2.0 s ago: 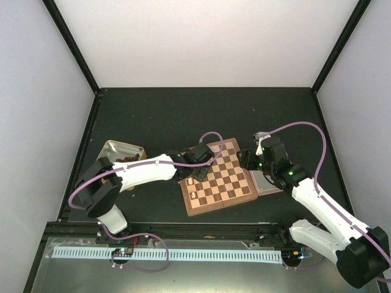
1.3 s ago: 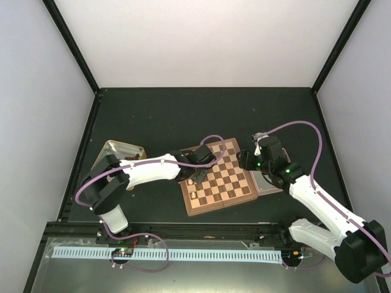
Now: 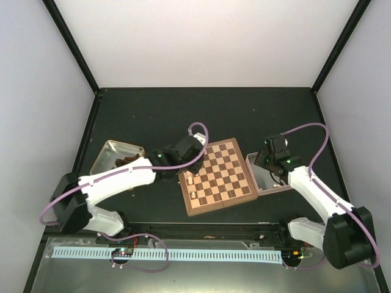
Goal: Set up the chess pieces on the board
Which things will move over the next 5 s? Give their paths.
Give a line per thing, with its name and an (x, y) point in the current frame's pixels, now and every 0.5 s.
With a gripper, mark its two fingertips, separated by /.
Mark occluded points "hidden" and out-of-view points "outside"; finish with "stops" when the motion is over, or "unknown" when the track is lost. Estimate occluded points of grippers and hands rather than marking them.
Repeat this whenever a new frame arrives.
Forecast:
light wooden chess piece: hidden hidden hidden hidden (264, 166) (264, 165) (257, 158) (238, 148) (210, 151) (204, 150) (202, 150)
left gripper: (193, 173)/(199, 168) (187, 171)/(192, 153) (186, 170)/(191, 150) (186, 170)/(192, 150) (186, 170)/(192, 150) (186, 170)/(192, 150) (188, 171)/(195, 150) (192, 171)/(202, 152) (199, 168)/(208, 152) (202, 161)/(206, 151) (202, 153)/(203, 150)
right gripper: (258, 153)/(255, 164) (256, 157)/(262, 163) (257, 158)/(265, 163) (258, 158)/(265, 163) (260, 161)/(265, 164) (261, 162)/(266, 163) (256, 155)/(259, 157) (240, 144)/(242, 148) (210, 146)/(212, 151) (204, 147)/(206, 152) (206, 145)/(209, 152)

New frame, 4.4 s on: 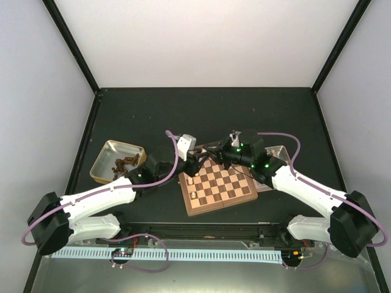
left gripper: (202, 162)/(206, 151) (202, 153)/(204, 150) (197, 155)/(199, 152) (194, 179)/(197, 178) (197, 192)/(200, 191) (200, 195)/(203, 194) (200, 195)/(203, 194) (196, 183)/(199, 182) (184, 161)/(187, 160) (183, 157)/(186, 157) (184, 161)/(187, 160)
right gripper: (204, 147)/(206, 151) (203, 146)/(206, 153) (221, 137)/(228, 150) (243, 145)/(246, 157) (262, 146)/(259, 159) (261, 148)/(258, 159) (261, 148)/(258, 159) (261, 148)/(258, 159) (259, 149)/(256, 160) (257, 150)/(254, 159) (255, 150)/(253, 160)

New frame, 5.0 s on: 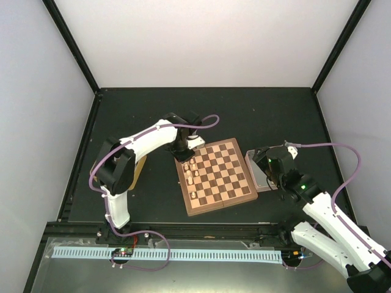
left gripper: (184, 161)/(187, 161) (184, 162)/(187, 161) (182, 161)/(187, 160) (174, 155)/(180, 153) (159, 158)/(162, 145) (155, 161)/(159, 149) (156, 161)/(159, 150) (159, 162)/(162, 153) (164, 162)/(166, 154) (167, 163)/(168, 155) (167, 163)/(168, 159)
right gripper: (255, 150)/(253, 160) (255, 150)/(253, 160) (254, 149)/(251, 159) (237, 147)/(235, 157) (187, 152)/(190, 161) (181, 160)/(185, 167) (182, 161)/(186, 167) (182, 162)/(185, 166) (177, 164)/(179, 167) (170, 164)/(173, 168) (168, 162)/(172, 168)

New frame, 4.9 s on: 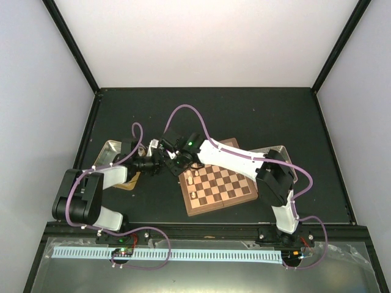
light wooden chess piece: hidden (164, 158) (161, 162) (161, 162) (161, 162) (161, 161) (162, 159) (163, 153) (165, 152) (175, 156) (176, 157)
left gripper: (168, 164)/(169, 159) (163, 162)/(163, 158) (160, 163)/(161, 159) (160, 163)/(161, 159) (160, 163)/(161, 159) (160, 163)/(161, 158) (161, 160)/(162, 156) (164, 157)/(164, 152) (166, 155)/(165, 150) (170, 154)/(171, 145) (173, 157)/(174, 151)
right gripper: (167, 162)/(171, 167) (171, 163)/(177, 171) (178, 161)/(183, 169) (178, 161)/(183, 169) (178, 161)/(183, 169) (177, 160)/(182, 168) (175, 157)/(179, 165) (165, 155)/(170, 165) (166, 155)/(170, 162) (175, 159)/(177, 163) (176, 158)/(177, 162)

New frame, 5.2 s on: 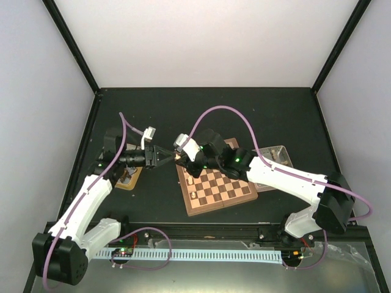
light wooden chess piece: (177, 157) (176, 157) (175, 157) hidden hidden hidden hidden hidden hidden (185, 161) hidden
left gripper: (175, 159)/(175, 154) (174, 158)/(175, 154) (174, 157)/(175, 154) (179, 161)/(182, 159) (184, 164)/(188, 164) (185, 164)/(189, 164) (185, 164)/(189, 163) (185, 164)/(189, 163) (184, 163)/(190, 163) (178, 163)/(184, 161) (160, 167)/(165, 159)
right gripper: (177, 157)/(177, 162) (177, 156)/(176, 164) (188, 156)/(184, 164) (206, 150)/(206, 162) (220, 145)/(222, 160) (220, 145)/(222, 160) (219, 145)/(221, 160) (218, 146)/(220, 161) (218, 146)/(220, 161) (208, 147)/(211, 160) (188, 153)/(192, 166)

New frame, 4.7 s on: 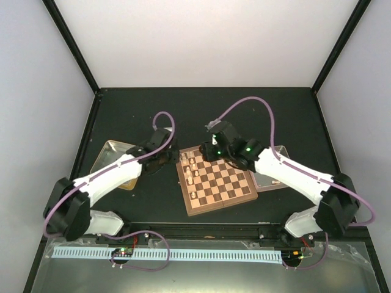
left gripper: (173, 162)/(178, 161) (152, 169)/(158, 158) (151, 171)/(155, 160) (150, 172)/(154, 160) (150, 172)/(154, 160) (150, 172)/(154, 160) (150, 172)/(154, 160) (150, 172)/(154, 159) (150, 171)/(156, 152) (152, 171)/(159, 151) (154, 171)/(162, 152)
right gripper: (200, 148)/(203, 160) (181, 157)/(186, 169) (178, 159)/(184, 170) (178, 160)/(184, 169) (180, 161)/(185, 168) (180, 161)/(185, 167) (177, 159)/(182, 166) (194, 146)/(198, 155) (249, 149)/(250, 158) (265, 151)/(266, 159) (266, 151)/(269, 159)

